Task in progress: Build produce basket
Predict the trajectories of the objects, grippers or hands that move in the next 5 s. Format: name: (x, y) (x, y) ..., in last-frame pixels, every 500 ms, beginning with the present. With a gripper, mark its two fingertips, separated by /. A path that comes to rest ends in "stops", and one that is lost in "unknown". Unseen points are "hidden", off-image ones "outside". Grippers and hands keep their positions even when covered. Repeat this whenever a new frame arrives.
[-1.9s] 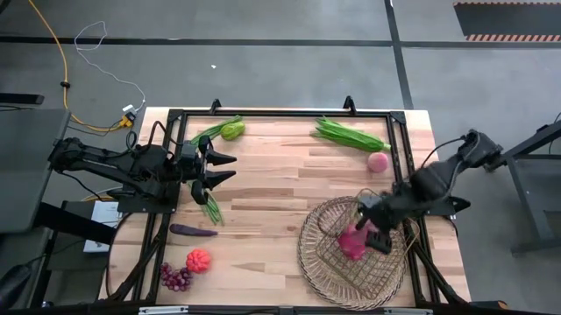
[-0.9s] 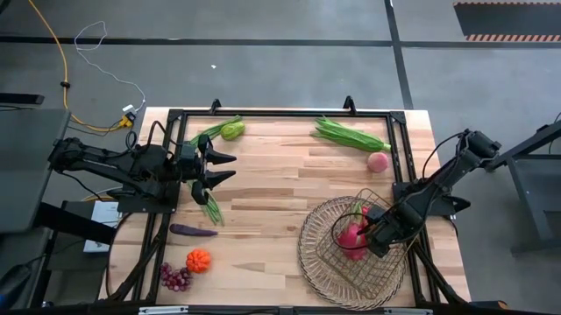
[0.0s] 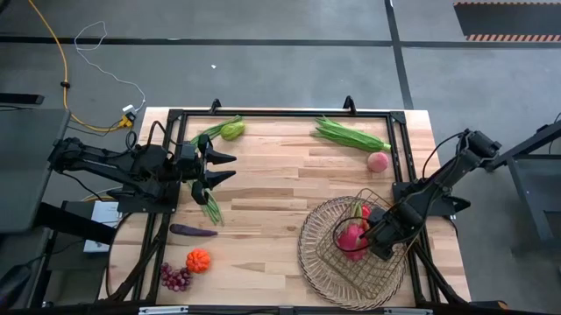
robot's left gripper: (237, 160)/(236, 172) (237, 160)/(236, 172) (237, 160)/(236, 172) (236, 157)/(236, 168) (237, 158)/(237, 169) (237, 158)/(237, 170) (237, 158)/(237, 170) (236, 154)/(237, 166) (236, 154)/(237, 166) (236, 154)/(237, 166) (226, 117)/(240, 132)
robot's right gripper: (385, 252)/(398, 234) (374, 240)/(383, 226) (357, 153)/(364, 133) (319, 169)/(327, 145) (317, 168)/(321, 146) (316, 167)/(320, 144) (316, 166)/(320, 144) (316, 166)/(320, 144) (317, 166)/(318, 151) (318, 163)/(318, 162) (318, 163)/(318, 163)

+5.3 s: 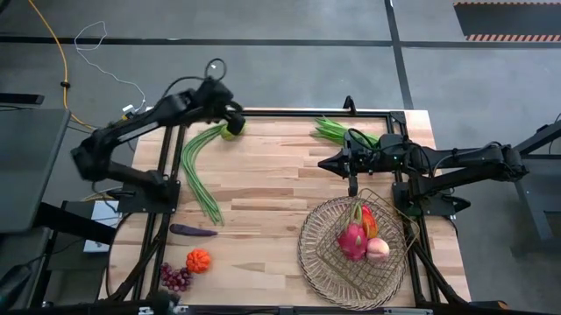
green chayote: (232, 130) (232, 130) (233, 131) (235, 129) (239, 118) (245, 123) (248, 146) (251, 158) (254, 165) (256, 168) (259, 169)
robot's left gripper: (225, 106)/(241, 118) (222, 122)/(236, 134) (224, 129)/(236, 141) (226, 129)/(236, 138) (232, 118)/(240, 126) (243, 89)/(250, 98) (251, 146)/(251, 159) (257, 163)/(258, 178) stops

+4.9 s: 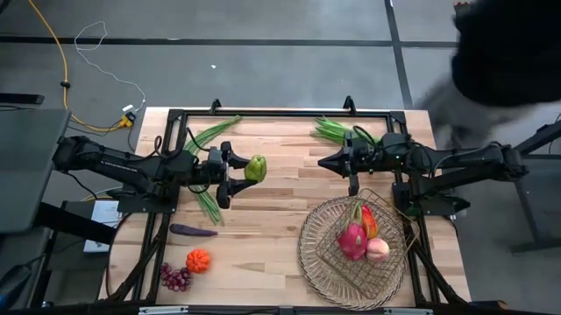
green chayote: (256, 169) (269, 169) (283, 167) (286, 167) (289, 166) (308, 163) (323, 162) (345, 188) (367, 242) (370, 264) (368, 274)
robot's left gripper: (258, 166)/(257, 181) (270, 167)/(270, 181) (284, 164)/(285, 179) (285, 163)/(287, 178) (284, 160)/(285, 178) (265, 150)/(265, 172) (245, 149)/(245, 160) (245, 155)/(245, 155) stops
robot's right gripper: (318, 163)/(318, 162) (307, 168)/(306, 152) (286, 170)/(286, 151) (281, 167)/(281, 154) (282, 164)/(283, 157) (300, 159)/(301, 151) (317, 160)/(318, 152) (331, 180)/(331, 172) (362, 243)/(362, 237) (355, 261)/(358, 255) (353, 271)/(358, 262)

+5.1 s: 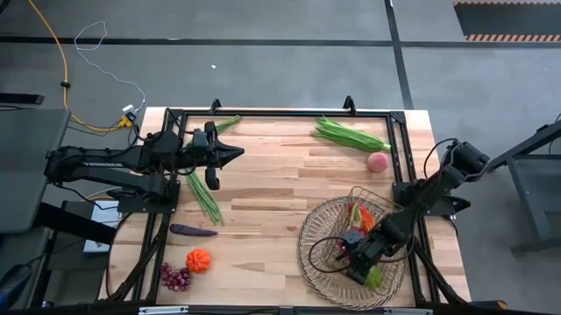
robot's right gripper: (353, 272)/(358, 262) (357, 269)/(364, 257) (326, 206)/(329, 195) (320, 164)/(323, 149) (318, 151)/(320, 135) (318, 145)/(320, 132) (339, 133)/(351, 127) (365, 143)/(376, 135) (364, 148)/(375, 139) (365, 149)/(375, 141) (367, 141)/(370, 137)

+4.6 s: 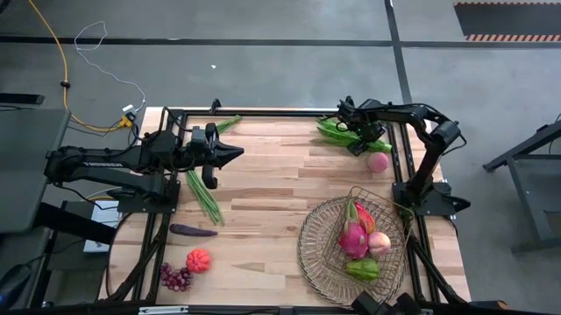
leafy green vegetable: (352, 136) (348, 126) (322, 108) (315, 120) (313, 124) (322, 146) (325, 166) (323, 178) (363, 239) (382, 255) (386, 259)
robot's left gripper: (244, 151)/(244, 151) (244, 151)/(244, 151) (244, 148)/(244, 149) (251, 147)/(251, 155) (252, 144)/(254, 158) stops
robot's right gripper: (366, 149)/(374, 141) (366, 136)/(369, 133) (325, 135)/(328, 133) (304, 153)/(306, 151) (304, 154)/(306, 152) (306, 177)/(303, 174) (315, 191)/(311, 188) (338, 205)/(336, 201) (391, 237)/(388, 232) (396, 231)/(391, 227) (394, 228)/(389, 224)

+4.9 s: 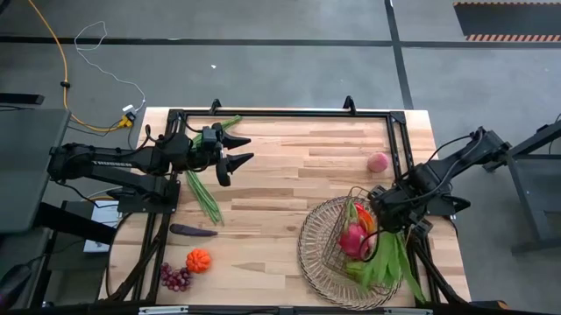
robot's left gripper: (251, 141)/(254, 154) (251, 141)/(254, 154) (251, 141)/(254, 154) (251, 141)/(254, 154) (251, 141)/(254, 154) (251, 140)/(253, 154) (245, 137)/(247, 151) (244, 137)/(246, 150) (244, 138)/(246, 152) (244, 139)/(246, 152) (223, 181)/(224, 195)
robot's right gripper: (394, 227)/(389, 223) (396, 233)/(391, 229) (396, 235)/(389, 227) (398, 237)/(388, 227) (403, 238)/(386, 223) (392, 215)/(380, 194) (332, 200)/(329, 178) (315, 152)/(316, 136) stops

